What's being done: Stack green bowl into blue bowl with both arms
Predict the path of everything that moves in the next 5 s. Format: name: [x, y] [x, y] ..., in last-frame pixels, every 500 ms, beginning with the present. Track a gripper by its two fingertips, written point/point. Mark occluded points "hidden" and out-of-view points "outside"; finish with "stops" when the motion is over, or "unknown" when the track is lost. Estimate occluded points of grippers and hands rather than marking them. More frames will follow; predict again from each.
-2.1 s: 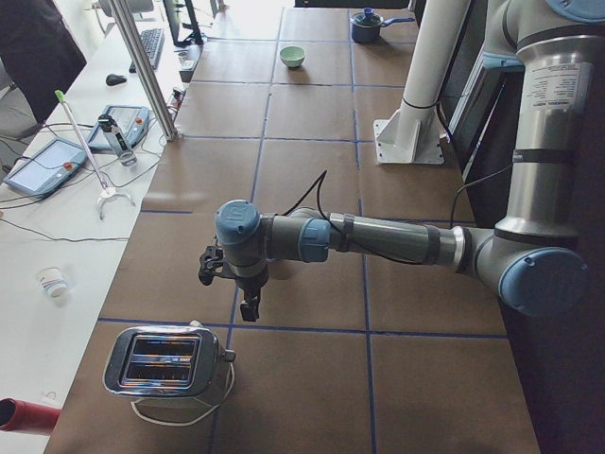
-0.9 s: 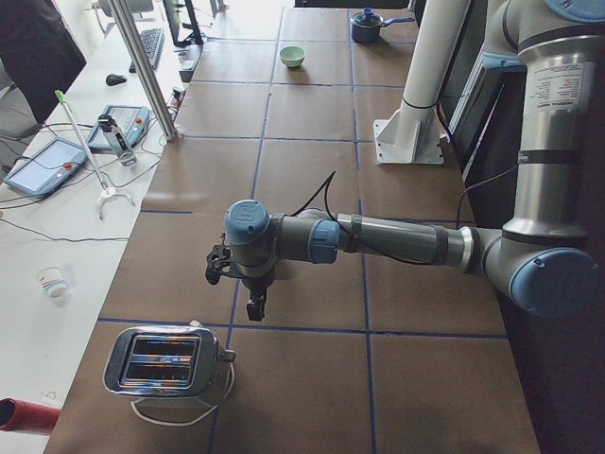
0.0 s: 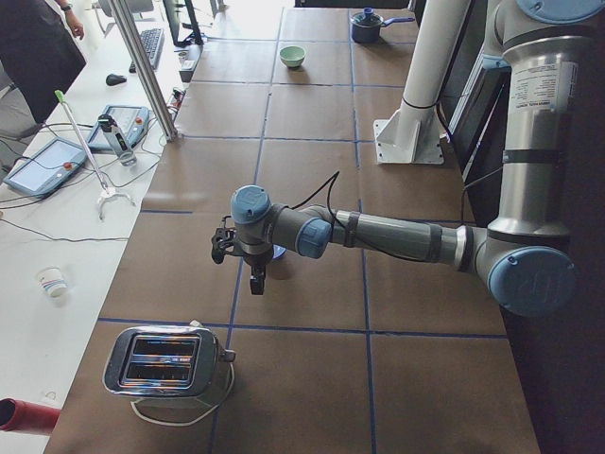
blue bowl: [268, 247] [268, 247] [268, 247] [268, 247] [269, 236] [275, 197] [281, 158] [287, 134] [291, 132] stops
robot's left gripper: [261, 291]/[264, 262] [260, 280]/[261, 253] [268, 274]/[268, 248] [271, 270]/[271, 248] [271, 256]/[271, 254] [264, 207]/[264, 206] [282, 161]/[281, 160] [290, 146]/[290, 145] [293, 144]/[292, 143] [295, 145]/[295, 144] [293, 147]/[293, 137]

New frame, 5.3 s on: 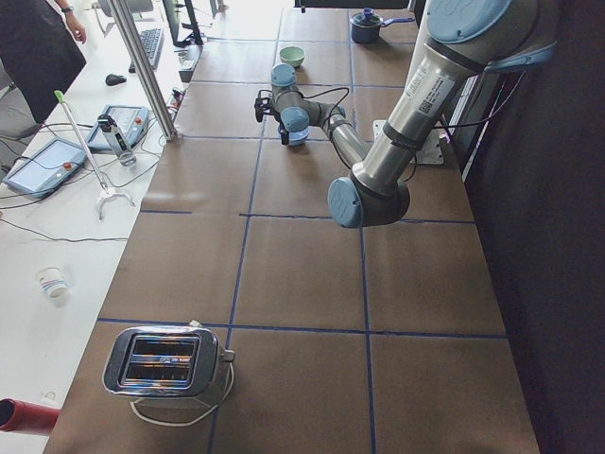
green bowl: [292, 57] [292, 57] [292, 57] [292, 57] [290, 67] [286, 85] [288, 100] [291, 113] hidden hidden hidden
robot's left gripper: [285, 144]/[285, 126] [275, 155]/[273, 134] [275, 168]/[274, 146] [279, 170]/[278, 148] [278, 178]/[278, 156] [273, 212]/[280, 189] [273, 226]/[282, 202] stops
robot's right gripper: [305, 12]/[304, 5] [298, 32]/[299, 26] [296, 48]/[297, 43] [294, 52]/[295, 49] [292, 52]/[292, 52] [289, 78]/[289, 78] [293, 99]/[293, 99] [297, 109]/[297, 108] [299, 112]/[300, 112] [299, 115]/[299, 115] [297, 118]/[299, 115]

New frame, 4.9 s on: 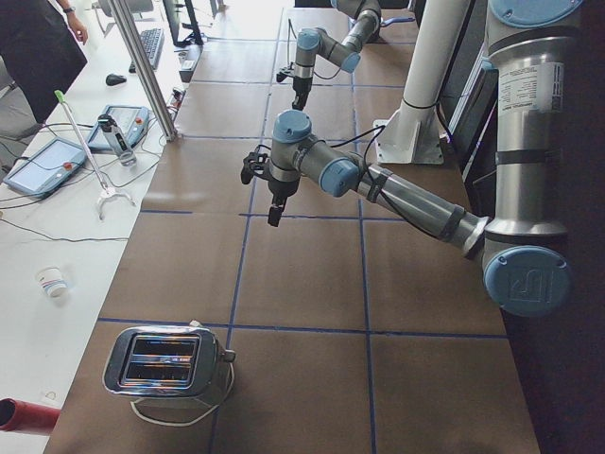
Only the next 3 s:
robot's left gripper: [275, 225]/[283, 201] [276, 227]/[284, 203] [275, 251]/[286, 226] [272, 301]/[286, 272] [280, 317]/[292, 286] stops
robot's right gripper: [297, 118]/[299, 116] [294, 102]/[301, 96] [295, 55]/[300, 48] [301, 21]/[301, 13] [309, 6]/outside stops

